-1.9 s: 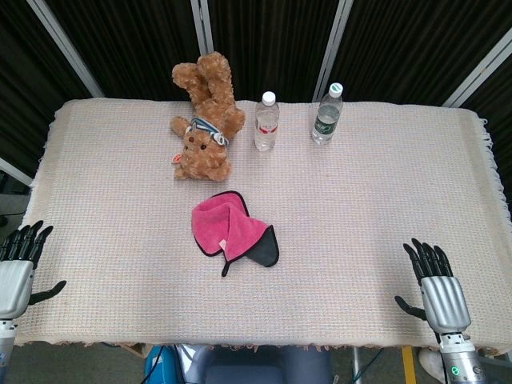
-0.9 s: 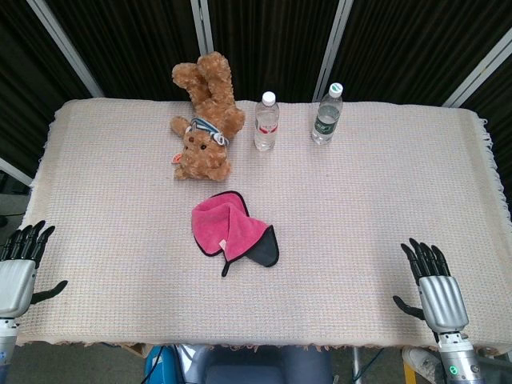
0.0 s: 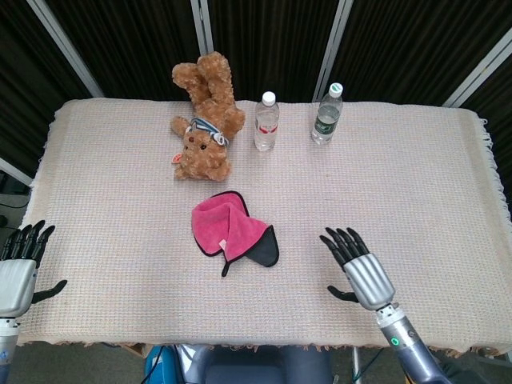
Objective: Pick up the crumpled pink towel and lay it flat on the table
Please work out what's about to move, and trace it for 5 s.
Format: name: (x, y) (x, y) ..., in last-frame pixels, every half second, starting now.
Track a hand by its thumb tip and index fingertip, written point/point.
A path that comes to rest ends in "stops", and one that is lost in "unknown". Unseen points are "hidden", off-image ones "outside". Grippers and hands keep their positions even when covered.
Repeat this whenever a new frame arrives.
pink towel with dark backing: (233, 230) (233, 230) (233, 230) (233, 230) (233, 230) (233, 230) (233, 230) (233, 230) (232, 228) (242, 225) (260, 205)
left robot hand: (66, 282)/(54, 227) (62, 280)/(49, 226) (58, 278)/(43, 224) (55, 278)/(39, 223) (56, 277)/(39, 223) (58, 277)/(41, 224) (61, 278)/(45, 225) (61, 278)/(44, 224) (62, 279)/(47, 225) (71, 277)/(56, 223) (103, 261)/(94, 208)
right robot hand: (329, 287)/(321, 237) (274, 289)/(262, 238) (247, 280)/(237, 232) (234, 269)/(226, 226) (234, 262)/(227, 218) (236, 255)/(229, 215) (240, 251)/(234, 229) (241, 250)/(237, 240) (247, 242)/(242, 235) (271, 205)/(264, 202) (286, 169)/(278, 166)

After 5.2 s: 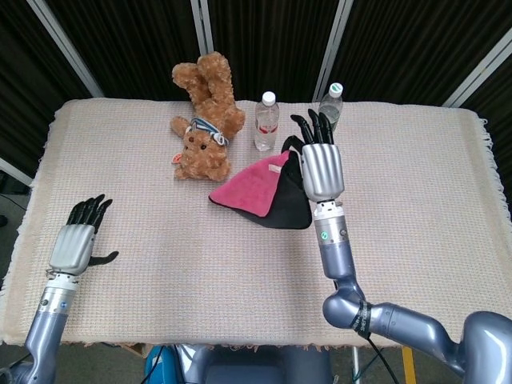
pink towel with dark backing: (267, 195) (271, 178) (282, 167) (283, 166) (269, 176) (262, 181) (259, 180) (256, 182) (257, 183) (257, 182) (260, 186)
left robot hand: (118, 253)/(111, 201) (156, 226)/(151, 174) (179, 218)/(175, 167) (194, 214)/(189, 163) (221, 211)/(215, 159) (233, 213)/(232, 164) (235, 212)/(236, 166) (236, 208)/(237, 163) (235, 208)/(236, 161) (226, 200)/(225, 152) (215, 189)/(211, 158)
right robot hand: (290, 154)/(283, 152) (290, 137)/(282, 134) (290, 126)/(286, 122) (291, 124)/(289, 120) (280, 131)/(276, 128) (268, 137)/(264, 134) (267, 136)/(261, 134) (266, 139)/(258, 137) (266, 142)/(257, 141) (268, 145)/(259, 143) (272, 145)/(264, 143)

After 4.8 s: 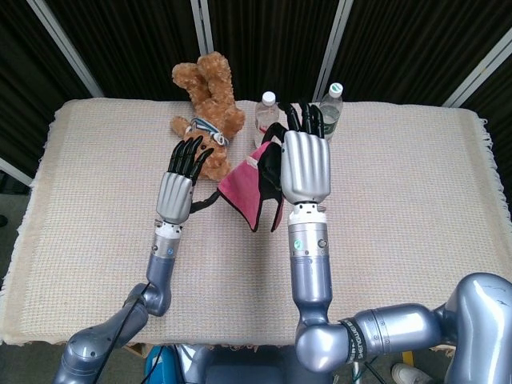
pink towel with dark backing: (255, 183) (267, 190) (265, 198) (266, 199) (264, 186) (257, 186) (257, 188) (256, 180) (256, 167) (270, 184) (269, 185)
left robot hand: (218, 192)/(213, 150) (210, 186)/(208, 170) (223, 212)/(233, 188) (229, 226)/(250, 201) (225, 226)/(248, 202) (225, 230)/(252, 209) (234, 231)/(264, 216) (234, 225)/(264, 212) (216, 205)/(238, 190) (202, 202)/(226, 170) (210, 209)/(231, 171)

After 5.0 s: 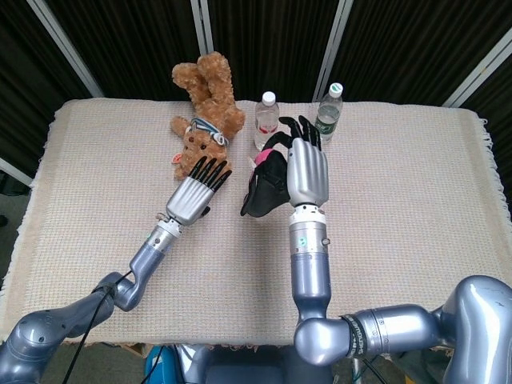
pink towel with dark backing: (269, 185) (263, 188) (260, 190) (257, 191) (257, 192) (257, 192) (257, 192) (260, 192) (263, 188) (268, 176) (272, 183)
left robot hand: (210, 209)/(231, 171) (219, 217)/(230, 171) (240, 218)/(232, 166) (254, 232)/(239, 182) (248, 223)/(237, 180) (233, 212)/(229, 190) (225, 205)/(223, 198) (218, 195)/(216, 191) (219, 177)/(218, 170) (226, 163)/(225, 155) (228, 184)/(227, 176)
right robot hand: (272, 153)/(263, 150) (263, 155)/(254, 153) (256, 158)/(247, 156) (255, 158)/(246, 156) (256, 159)/(247, 157) (258, 160)/(249, 158) (259, 161)/(251, 159) (274, 162)/(266, 158) (297, 159)/(288, 155) (309, 150)/(300, 146) (318, 169)/(310, 164)

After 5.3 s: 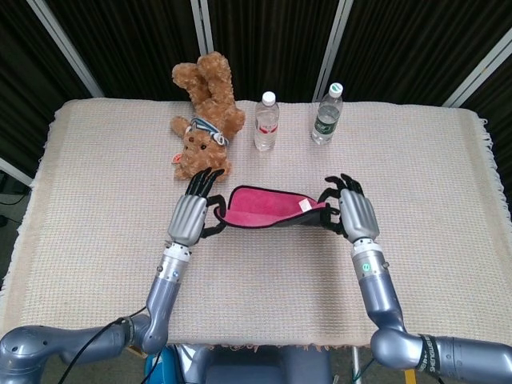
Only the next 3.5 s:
pink towel with dark backing: (271, 209) (268, 228) (267, 239) (268, 246) (268, 250) (267, 255) stops
left robot hand: (223, 222)/(222, 216) (218, 261)/(216, 254) (216, 280)/(214, 273) (216, 289)/(214, 283) (217, 297)/(218, 285) (212, 303)/(220, 266) (167, 286)/(171, 237) (102, 280)/(99, 226)
right robot hand: (326, 207)/(319, 202) (322, 253)/(317, 246) (320, 275)/(316, 268) (318, 286)/(313, 280) (316, 297)/(311, 284) (315, 313)/(312, 271) (344, 304)/(343, 258) (392, 288)/(396, 240)

